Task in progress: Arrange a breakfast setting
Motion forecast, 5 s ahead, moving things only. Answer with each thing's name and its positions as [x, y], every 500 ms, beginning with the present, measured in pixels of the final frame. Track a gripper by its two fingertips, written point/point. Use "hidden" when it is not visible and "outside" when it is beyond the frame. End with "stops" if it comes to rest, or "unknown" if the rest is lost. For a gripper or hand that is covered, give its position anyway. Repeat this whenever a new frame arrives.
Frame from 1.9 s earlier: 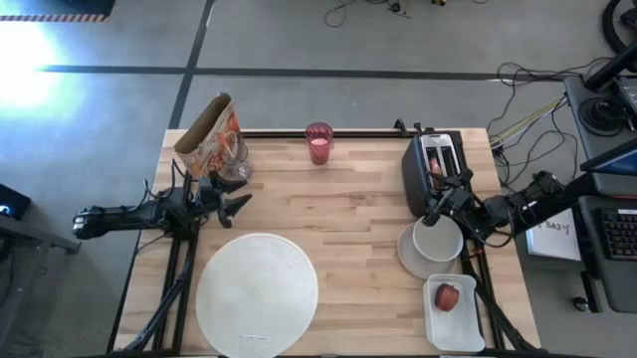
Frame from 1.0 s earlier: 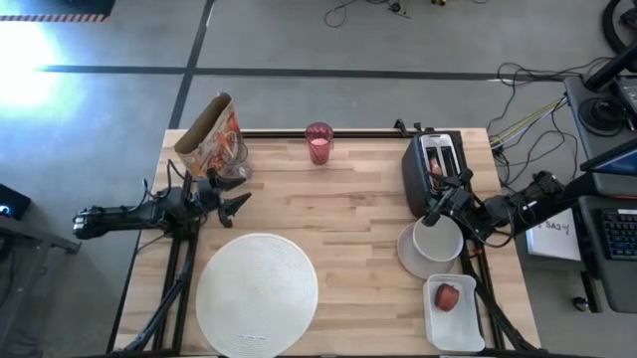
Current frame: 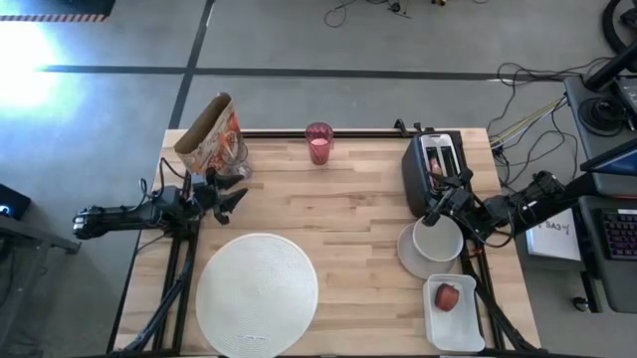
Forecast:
round white placemat: [257, 295] [257, 295] [257, 295] [257, 295] [257, 295] [257, 295] [261, 288] [273, 277] [294, 259] [304, 246] [304, 246]
robot's left gripper: [245, 177]/[248, 188] [248, 175]/[253, 187] [258, 192]/[263, 205] [257, 228]/[260, 239] [256, 242]/[259, 254] [256, 252]/[260, 264] [264, 242]/[268, 256] [282, 233]/[284, 247] [306, 217]/[308, 231] [325, 203]/[326, 217] [305, 217]/[305, 232]

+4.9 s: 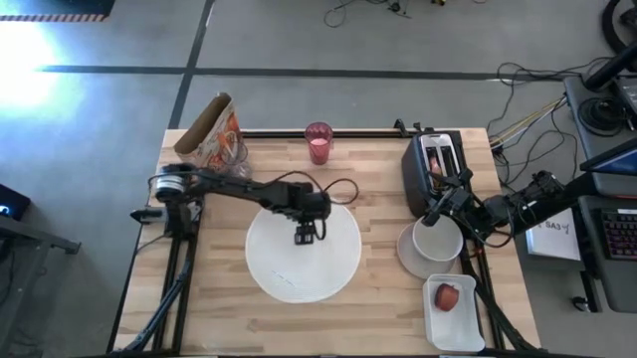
round white placemat: [304, 246] [304, 246] [309, 243] [315, 240] [320, 237] stops
robot's left gripper: [312, 212]/[312, 227] [285, 232]/[287, 247] [292, 232]/[294, 247] [304, 220]/[307, 234] [307, 220]/[309, 235] [296, 214]/[299, 229] [276, 207]/[281, 221] [246, 176]/[254, 190] [235, 157]/[245, 172] [241, 156]/[251, 170] [243, 159]/[251, 171]

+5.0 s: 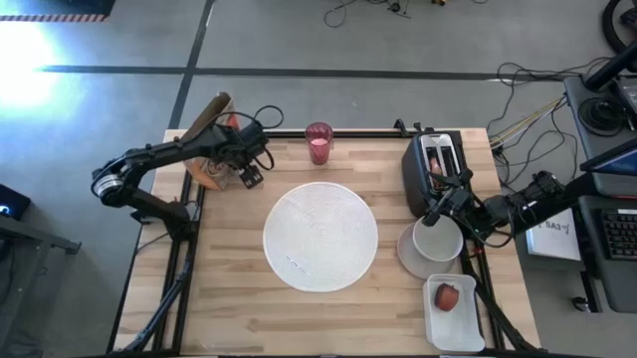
clear glass with orange spoon: [237, 163] [237, 163] [248, 159] [259, 155] [276, 151] [285, 150] stops
robot's left gripper: [243, 159]/[251, 171] [245, 162]/[249, 167] [251, 170]/[251, 170] [269, 165]/[269, 165] [287, 158]/[287, 158] stops

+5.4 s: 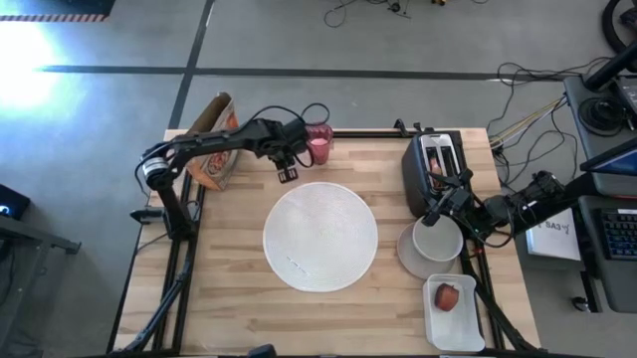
robot's left gripper: [286, 155]/[288, 160] [285, 150]/[287, 156] [277, 151]/[280, 157] [270, 189]/[273, 195] [272, 197]/[275, 203] [273, 201]/[276, 207] [279, 224]/[279, 232] [278, 220]/[279, 227] [275, 217]/[276, 224] stops
robot's right gripper: [415, 188]/[425, 175] [415, 188]/[425, 175] [415, 188]/[425, 175] [415, 188]/[425, 175] [415, 188]/[425, 175] [415, 188]/[425, 175] [416, 187]/[424, 175] [415, 189]/[422, 177] [419, 186]/[424, 175] [428, 174]/[432, 164] [416, 184]/[421, 174]

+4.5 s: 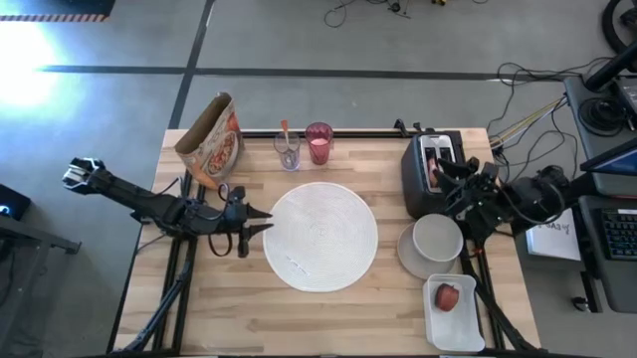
white bowl: [437, 240] [437, 240] [437, 240] [437, 240] [437, 240] [437, 240] [437, 246] [407, 237] [372, 229] [354, 230] [353, 231]
robot's right gripper: [428, 174]/[432, 164] [416, 184]/[421, 174] [400, 232]/[410, 227] [413, 262]/[427, 256] [413, 260]/[427, 254] [413, 258]/[420, 255] [417, 263]/[417, 263] [394, 260]/[394, 260] [364, 252]/[364, 252] [358, 253]/[358, 253] [356, 256]/[356, 256]

